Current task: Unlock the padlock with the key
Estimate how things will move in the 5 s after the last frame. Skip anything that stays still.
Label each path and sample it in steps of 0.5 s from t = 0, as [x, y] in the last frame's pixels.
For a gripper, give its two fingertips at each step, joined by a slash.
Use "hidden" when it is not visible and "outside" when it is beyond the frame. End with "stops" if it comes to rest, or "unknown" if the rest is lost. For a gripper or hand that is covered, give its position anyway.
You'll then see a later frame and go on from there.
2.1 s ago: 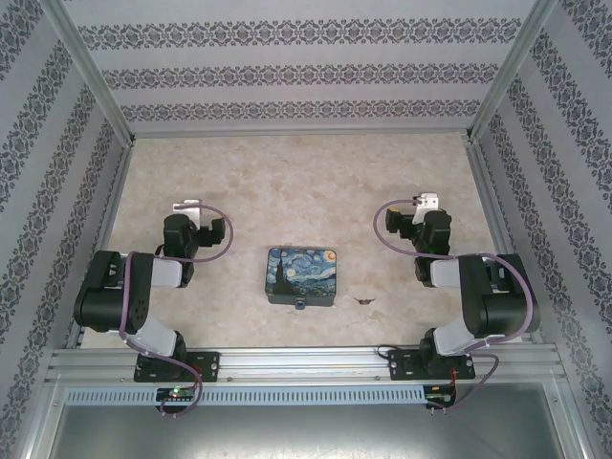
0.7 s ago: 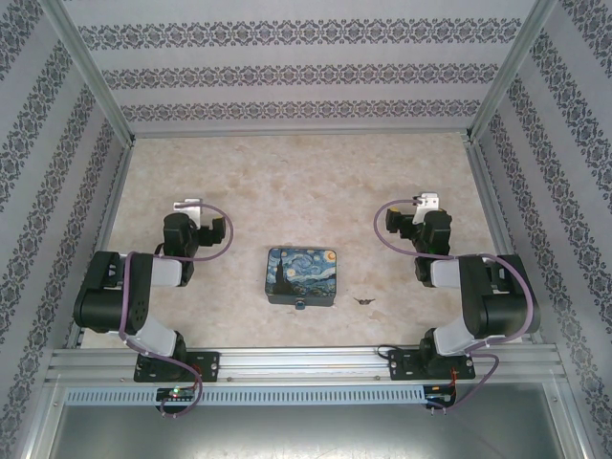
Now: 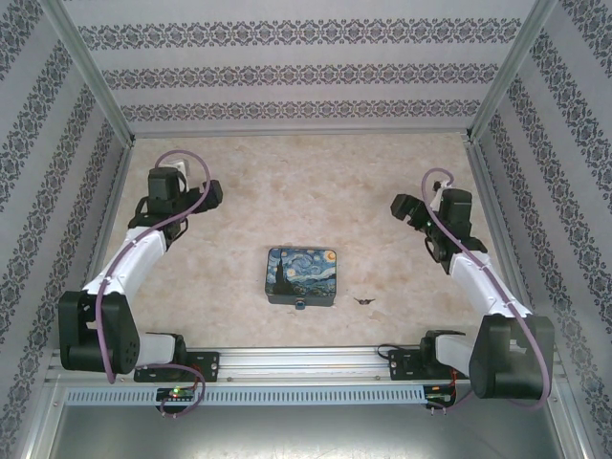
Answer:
Starry Night tin box: [301, 275] [301, 275] [301, 275] [301, 271] [302, 258] [304, 244] [305, 231] stops
small blue padlock: [300, 304] [300, 304] [300, 304] [301, 301] [302, 287] [303, 271] [304, 257] stops
robot's left gripper: [185, 193]/[217, 186] [246, 244]/[271, 236] [256, 263]/[274, 256] [271, 265]/[284, 259] [279, 231]/[293, 224] [277, 225]/[294, 217] [265, 219]/[286, 209] [261, 225]/[282, 215] [266, 232]/[286, 222] [269, 235]/[290, 224] [270, 237]/[291, 226]
robot's right gripper: [398, 199]/[424, 210] [342, 245]/[363, 253] [328, 262]/[348, 270] [324, 259]/[334, 263] [328, 225]/[337, 230] [321, 212]/[336, 222] [339, 215]/[358, 225] [352, 274]/[374, 280] [350, 297]/[373, 303] [351, 299]/[373, 306] [335, 296]/[357, 301]

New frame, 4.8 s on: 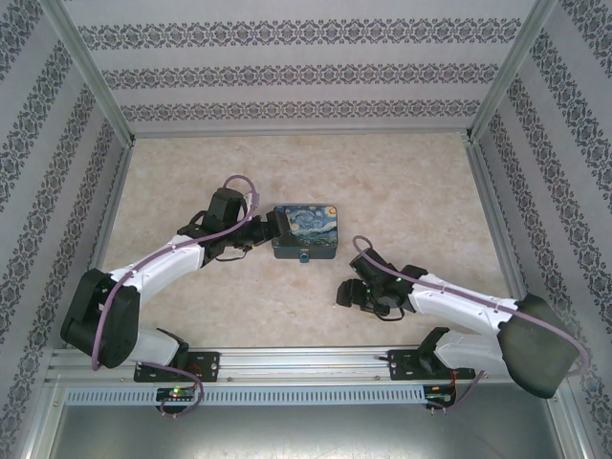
small keys on a ring: hidden [364, 301] hidden hidden hidden hidden hidden hidden hidden [347, 296] [339, 280]
robot's right gripper: [342, 299]/[365, 305] [323, 286]/[345, 289] [336, 292]/[351, 289] [341, 298]/[353, 294] [341, 301]/[352, 297] [340, 299]/[353, 295] [340, 299]/[352, 295] [343, 301]/[353, 297] [345, 296]/[345, 296] [342, 289]/[342, 289] [338, 268]/[339, 268]

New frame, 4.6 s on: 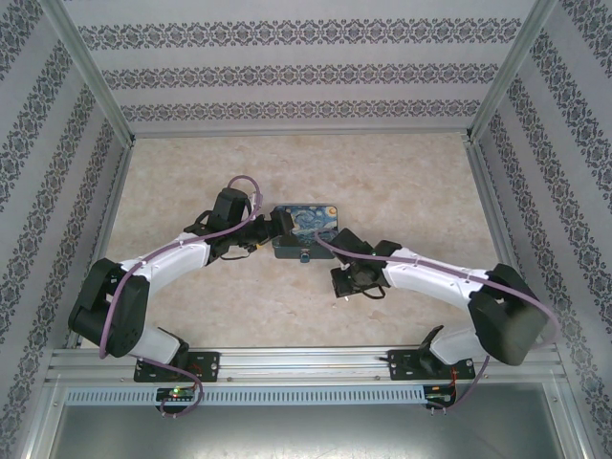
small keys on a ring: [347, 296] [338, 277] [328, 258] [321, 245] [319, 242] [320, 242] [320, 240] [322, 229] [323, 210] [322, 204] [321, 203]
robot's left gripper: [274, 237]/[295, 225] [283, 235]/[301, 221] [306, 234]/[320, 222] [314, 232]/[322, 220] [321, 235]/[325, 225] [323, 233]/[325, 228] [324, 231]/[324, 231] [324, 223]/[324, 223] [324, 197]/[324, 197] stops
robot's right gripper: [341, 286]/[342, 286] [337, 264]/[337, 264] [326, 246]/[326, 246] [322, 237]/[322, 237] [321, 234]/[321, 234] [321, 235]/[321, 235] [322, 235]/[322, 236] [334, 220]/[345, 224] [325, 205]/[332, 210] [322, 200]/[326, 204] [321, 200]/[322, 202]

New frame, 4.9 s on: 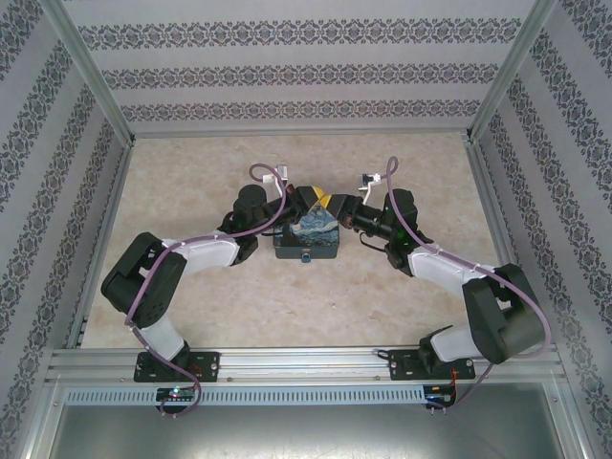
small keys on a ring: [320, 202] [322, 208] [324, 215] [325, 222] [317, 231] [312, 232] [311, 231] [311, 230] [307, 218] [301, 203] [305, 197]
robot's left gripper: [324, 193]/[324, 193] [324, 193]/[324, 193] [323, 193]/[323, 193] [305, 203]/[314, 189] [309, 217]/[316, 205] [316, 224]/[322, 215] [319, 221]/[321, 217] [322, 221]/[322, 220] [322, 213]/[322, 213] [302, 190]/[302, 190] [302, 183]/[302, 183]
robot's right gripper: [321, 200]/[323, 203] [321, 201]/[321, 202] [320, 202]/[320, 202] [326, 216]/[326, 216] [321, 224]/[322, 224] [321, 224]/[322, 223] [321, 224]/[322, 224] [321, 225]/[321, 225] [335, 207]/[365, 201] [335, 197]/[364, 203] [321, 192]/[330, 201]

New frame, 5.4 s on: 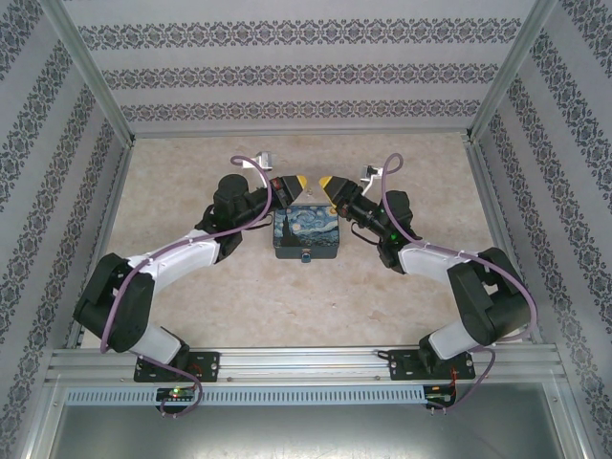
small keys on a ring: [309, 190] [311, 190] [312, 189] [312, 190] [311, 191] [311, 192] [311, 192] [313, 191] [316, 203] [326, 215] [323, 216]
robot's left gripper: [306, 179]/[306, 179] [310, 178]/[310, 178] [310, 177]/[310, 177] [310, 178]/[310, 178] [310, 178]/[310, 178] [310, 178]/[310, 178] [309, 181]/[309, 181] [296, 183]/[306, 175] [268, 215]/[290, 208] [285, 262]/[307, 265] [294, 266]/[314, 272]
robot's right gripper: [321, 180]/[323, 186] [319, 179]/[320, 184] [315, 181]/[315, 185] [312, 182]/[313, 185] [310, 183]/[310, 186] [310, 185]/[310, 187] [312, 188]/[312, 188] [316, 189]/[316, 190] [320, 200]/[320, 201] [328, 212]/[328, 213] [325, 213]/[325, 214]

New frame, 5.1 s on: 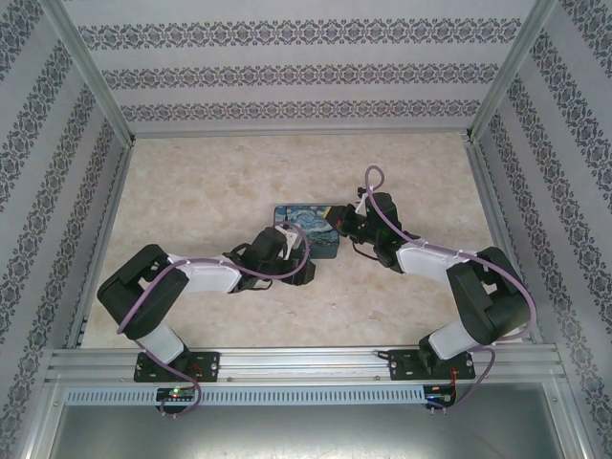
Starry Night tin box: [306, 231] [308, 228] [309, 226] [314, 223] stops
robot's left gripper: [295, 265]/[314, 271] [300, 257]/[319, 263] [302, 253]/[320, 260] [315, 252]/[332, 259] [316, 249]/[332, 251] [319, 249]/[332, 248] [318, 250]/[330, 247] [319, 247]/[331, 244] [314, 249]/[328, 245] stops

